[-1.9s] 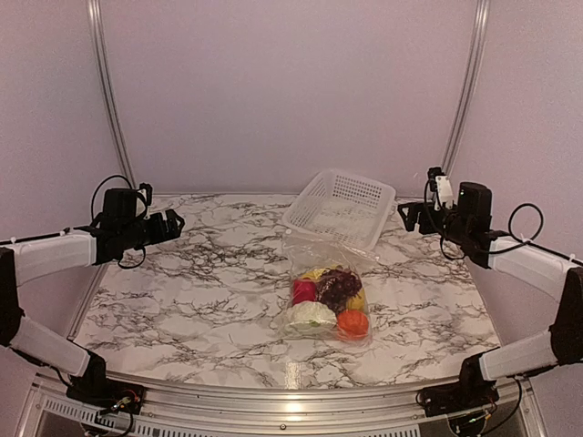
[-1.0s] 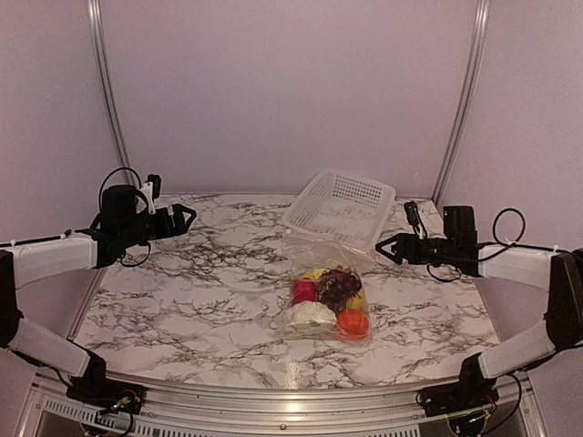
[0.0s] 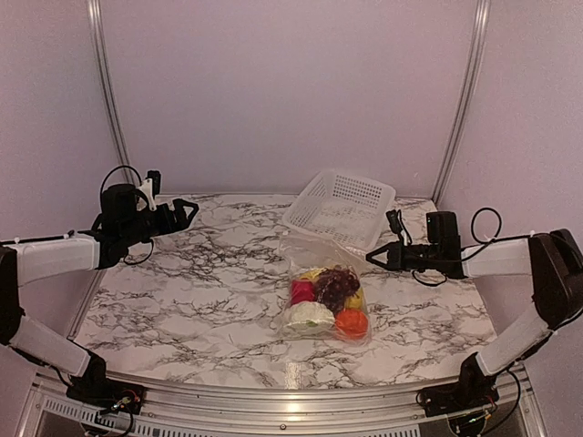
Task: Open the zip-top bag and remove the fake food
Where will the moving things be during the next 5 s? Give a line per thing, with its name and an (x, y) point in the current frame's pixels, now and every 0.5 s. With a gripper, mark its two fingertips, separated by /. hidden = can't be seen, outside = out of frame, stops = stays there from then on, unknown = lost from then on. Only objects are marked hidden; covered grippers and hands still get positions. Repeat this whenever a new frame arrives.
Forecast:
clear zip-top bag: (324, 290) (318, 287) (315, 285) (315, 285) (316, 284) (306, 270) (302, 275) (302, 283) (302, 285) (301, 284) (296, 282)
yellow toy corn cob: (314, 276) (308, 273) (305, 274) (305, 274) (306, 276) (294, 269) (297, 270) (302, 276) (303, 279) (303, 279) (299, 280)
yellow toy mango: (350, 290) (344, 278) (343, 279) (343, 280) (344, 282) (333, 273) (325, 270) (325, 274) (325, 276) (325, 276) (320, 274)
red toy pepper: (302, 292) (296, 300) (296, 303) (296, 304) (296, 305) (282, 291) (280, 286) (281, 288) (281, 289) (281, 289) (276, 291)
purple toy grapes: (336, 288) (332, 297) (334, 304) (334, 306) (335, 309) (321, 301) (316, 303) (315, 308) stops
orange toy pumpkin: (351, 323) (349, 328) (351, 330) (352, 331) (352, 333) (337, 317) (331, 312) stops
white toy cauliflower: (308, 318) (306, 329) (309, 337) (310, 339) (310, 341) (292, 324) (286, 319) (284, 321) stops
robot's left gripper: (174, 214)/(198, 207) (191, 220)/(210, 217) (231, 233)/(243, 243) (253, 243)/(258, 255) (260, 243)/(260, 243) (251, 220)/(251, 220) (253, 239)/(253, 239) (259, 245)/(259, 245) (260, 247)/(260, 247) (260, 245)/(260, 245) (252, 239)/(252, 239)
robot's right gripper: (366, 257)/(366, 257) (356, 242)/(356, 242) (360, 232)/(360, 232) (361, 232)/(361, 232) (362, 230)/(362, 230) (365, 214)/(365, 214) (340, 213)/(347, 191) (277, 233)/(281, 204) (258, 243)/(258, 222) (255, 239)/(255, 230) (258, 234)/(258, 232)

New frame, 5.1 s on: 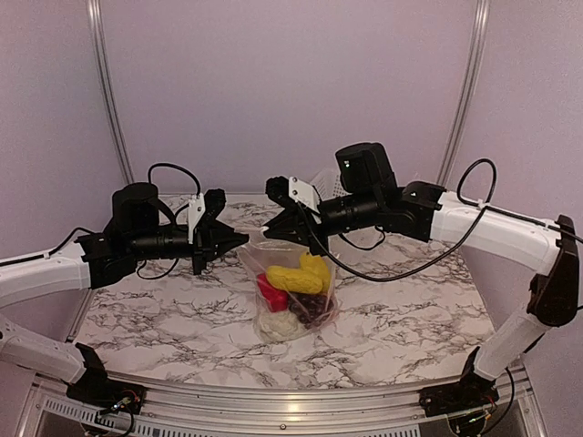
clear zip-top bag: (291, 280) (270, 268) (264, 259) (263, 261) (269, 264) (268, 263) (265, 255) (265, 244) (266, 244) (254, 240) (228, 238)
yellow toy corn cob: (294, 280) (269, 274) (257, 269) (251, 272) (254, 274) (254, 273) (255, 263) (257, 260) (258, 258) (248, 256) (220, 249)
yellow toy mango: (314, 272) (295, 271) (285, 267) (280, 268) (284, 271) (285, 272) (287, 274) (289, 271) (290, 271) (277, 270) (241, 272)
red toy pepper: (272, 292) (247, 282) (235, 275) (233, 276) (235, 276) (236, 275) (242, 260) (250, 253) (252, 251) (247, 246) (228, 236)
purple toy grapes: (310, 306) (282, 302) (269, 296) (264, 297) (266, 299) (265, 298) (260, 290) (263, 285) (264, 284) (251, 282) (211, 272)
orange toy pumpkin: (324, 310) (299, 310) (287, 305) (283, 304) (284, 305) (284, 305) (285, 304) (289, 300) (289, 300) (274, 299) (223, 295)
white toy cauliflower: (279, 323) (250, 313) (238, 304) (235, 304) (235, 304) (236, 302) (241, 284) (246, 278) (247, 277) (247, 277) hidden
robot's left gripper: (247, 237)/(247, 237) (225, 219)/(225, 219) (212, 209)/(212, 209) (221, 217)/(221, 217) (226, 220)/(226, 220) (227, 220)/(227, 220) (217, 186)/(231, 191) (210, 198)/(223, 191) (241, 224)/(251, 218) (228, 214)/(228, 214) (186, 178)/(186, 178)
robot's right gripper: (267, 233)/(267, 230) (312, 221)/(312, 219) (336, 223)/(337, 221) (327, 228)/(332, 213) (281, 213)/(285, 196) (275, 220)/(275, 217) (267, 199)/(267, 199) (276, 185)/(276, 185) (276, 185)/(276, 185) (275, 186)/(275, 186) (257, 191)/(257, 191)

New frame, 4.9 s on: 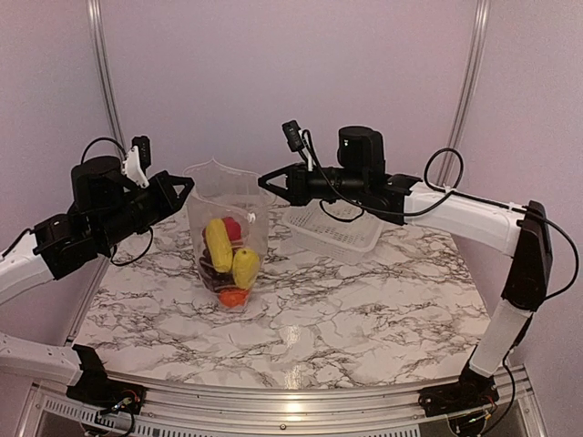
clear zip-top bag: (227, 229) (230, 264) (243, 277) (247, 282) (243, 280) (239, 279) (237, 279) (237, 279) (239, 280) stops
yellow toy corn cob: (219, 245) (222, 262) (238, 272) (244, 275) (244, 274) (245, 272) (245, 272) stops
yellow toy mango: (245, 268) (229, 285) (237, 294) stops
red toy pepper: (227, 231) (230, 248) (241, 255) stops
purple toy grapes: (216, 272) (197, 270) (208, 274) stops
orange toy pumpkin: (233, 296) (193, 291) stops
robot's left gripper: (191, 183)/(191, 183) (222, 224)/(222, 224) (257, 249)/(257, 249) (265, 250)/(265, 250) (256, 253)/(256, 253) (253, 256)/(253, 256) (251, 259)/(251, 259) (252, 259)/(252, 259) (253, 262)/(253, 262) (258, 262)/(258, 262) (258, 262)/(258, 262)
robot's right gripper: (259, 183)/(259, 183) (280, 261)/(280, 261) (299, 243)/(307, 238) (279, 273)/(284, 268) (256, 285)/(261, 273) (244, 288)/(252, 267) (242, 290)/(252, 265) (248, 285)/(258, 264) (253, 281)/(257, 272) (260, 281)/(262, 276) (263, 280)/(268, 271)

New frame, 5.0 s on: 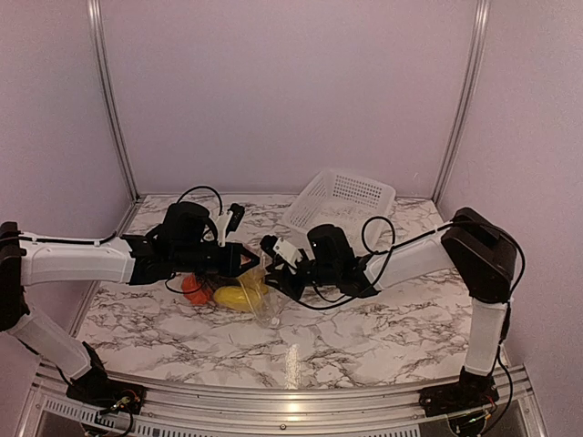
yellow toy corn cob: (250, 274) (246, 271) (254, 273) (264, 280) (276, 285) (296, 259) (317, 197) (319, 216) (321, 224) (323, 230) (323, 231)
robot's right gripper: (263, 280)/(268, 271) (251, 287)/(260, 269) (259, 287)/(262, 280) (268, 283)/(272, 277) (277, 295)/(281, 290) (298, 270)/(303, 266) (316, 204)/(322, 201) (324, 228)/(331, 224) (320, 235)/(335, 225) (321, 209)/(335, 196) (288, 272)/(293, 258)

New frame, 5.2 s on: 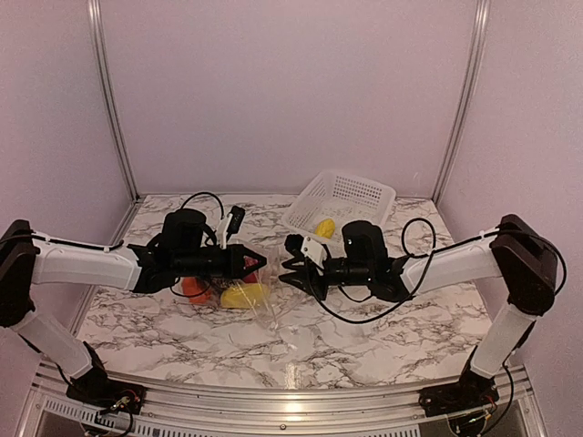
yellow toy mango: (245, 296) (245, 296) (243, 296) (240, 296) (243, 296) (259, 289) (281, 287) (302, 267) (328, 204) (338, 195) (339, 203)
robot's left gripper: (265, 262)/(265, 262) (263, 264)/(263, 264) (263, 268)/(263, 268) (261, 272)/(261, 272) stops
robot's right gripper: (280, 278)/(283, 267) (268, 287)/(270, 279) (257, 301)/(261, 281) (250, 305)/(253, 285) (259, 309)/(260, 296) (270, 297)/(273, 285) (285, 292)/(290, 281) (315, 277)/(320, 266) (336, 207)/(345, 201) (340, 201)/(349, 198) (337, 209)/(348, 204)

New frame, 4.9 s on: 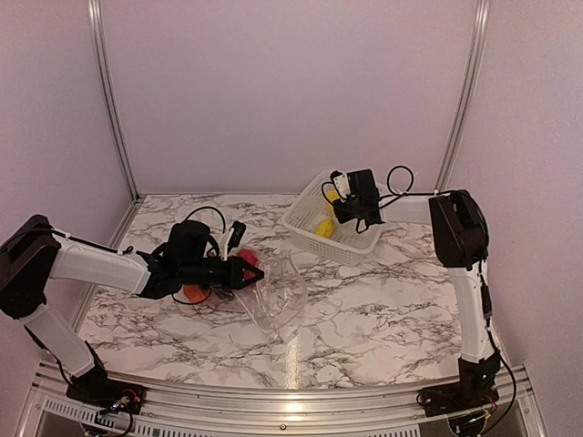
clear zip-top bag: (248, 285) (248, 285) (248, 285) (246, 282) (244, 280) (239, 278) stops
robot's left gripper: (262, 275)/(262, 275) (264, 275)/(264, 275) (264, 272)/(264, 272) (269, 263)/(269, 263) (272, 261)/(272, 261) (271, 260)/(272, 260) (267, 254)/(272, 254) (213, 221)/(230, 212) (206, 210)/(224, 192) (203, 187)/(214, 164) (174, 249)/(194, 230)
robot's right gripper: (337, 208)/(347, 204) (338, 200)/(354, 193) (305, 242)/(316, 231) (279, 280)/(284, 275) (261, 269)/(270, 262) (253, 268)/(264, 260) (252, 271)/(264, 262) (252, 270)/(266, 260) (252, 275)/(265, 263) (252, 267)/(266, 255) (250, 271)/(263, 257)

